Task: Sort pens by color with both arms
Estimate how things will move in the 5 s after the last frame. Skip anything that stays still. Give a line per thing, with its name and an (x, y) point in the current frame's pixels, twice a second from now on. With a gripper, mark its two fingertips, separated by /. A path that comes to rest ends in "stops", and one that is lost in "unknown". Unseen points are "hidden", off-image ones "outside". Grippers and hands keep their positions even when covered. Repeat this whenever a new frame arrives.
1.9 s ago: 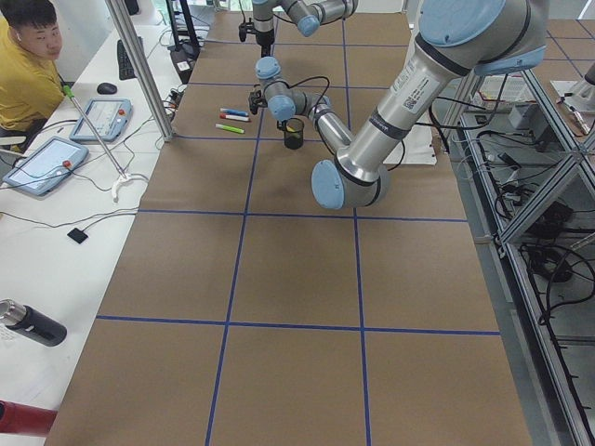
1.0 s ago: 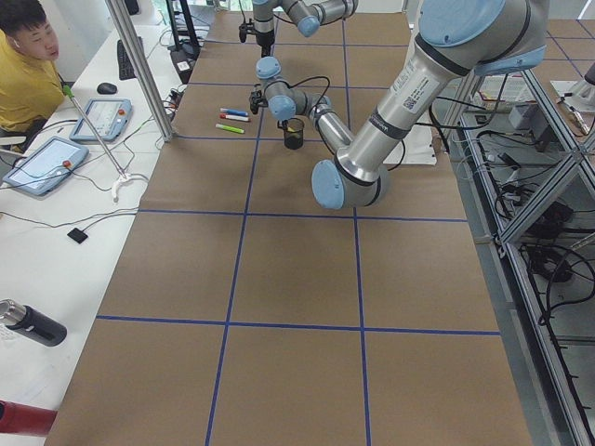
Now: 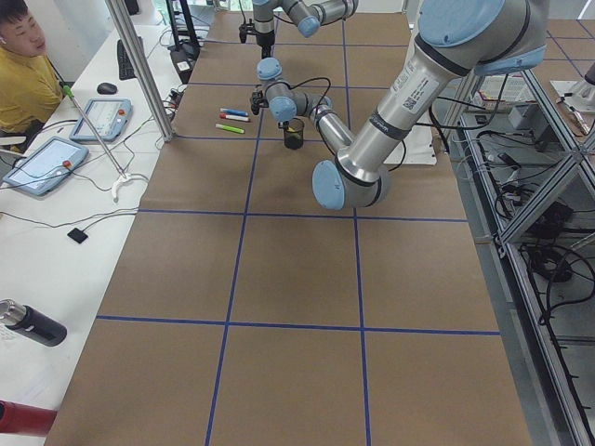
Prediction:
yellow marker pen: (291, 130) (287, 116) (283, 101) hidden hidden (216, 127) (219, 130) (225, 134) stops
robot's left gripper: (286, 129)/(286, 126) (286, 121)/(287, 117) (278, 99)/(278, 95) (257, 90)/(258, 86) (233, 101)/(234, 97) (214, 119)/(214, 115) (216, 127)/(216, 123) (219, 128)/(220, 123) (225, 132)/(226, 112) (231, 132)/(232, 113) (237, 134)/(241, 116)
robot's right gripper: (268, 75)/(269, 62) (268, 75)/(269, 62) (268, 75)/(269, 62) (267, 73)/(267, 61) (265, 69)/(265, 58) (264, 61)/(263, 51) (264, 59)/(262, 49) (264, 59)/(262, 49) (263, 59)/(262, 49) (262, 57)/(261, 47) (262, 47)/(260, 37)

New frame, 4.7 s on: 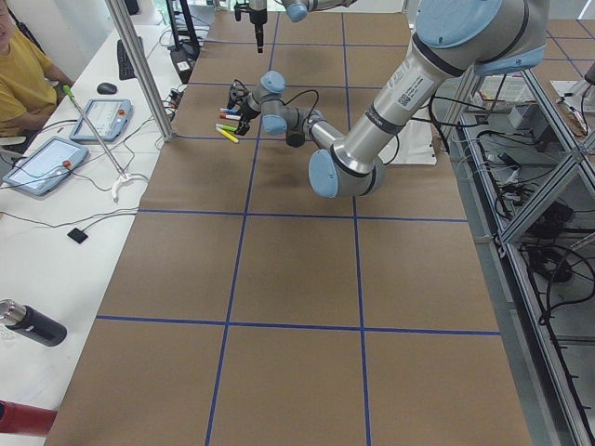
robot's left gripper: (235, 133)/(237, 115) (237, 134)/(243, 118) (217, 165)/(232, 149) (194, 229)/(215, 208) (207, 298)/(227, 268) (230, 321)/(244, 289) (241, 319)/(252, 285) stops
robot's right gripper: (261, 54)/(260, 44) (264, 40)/(261, 30) (275, 19)/(272, 11) (289, 5)/outside (292, 0)/outside (289, 1)/outside (286, 3)/outside stops

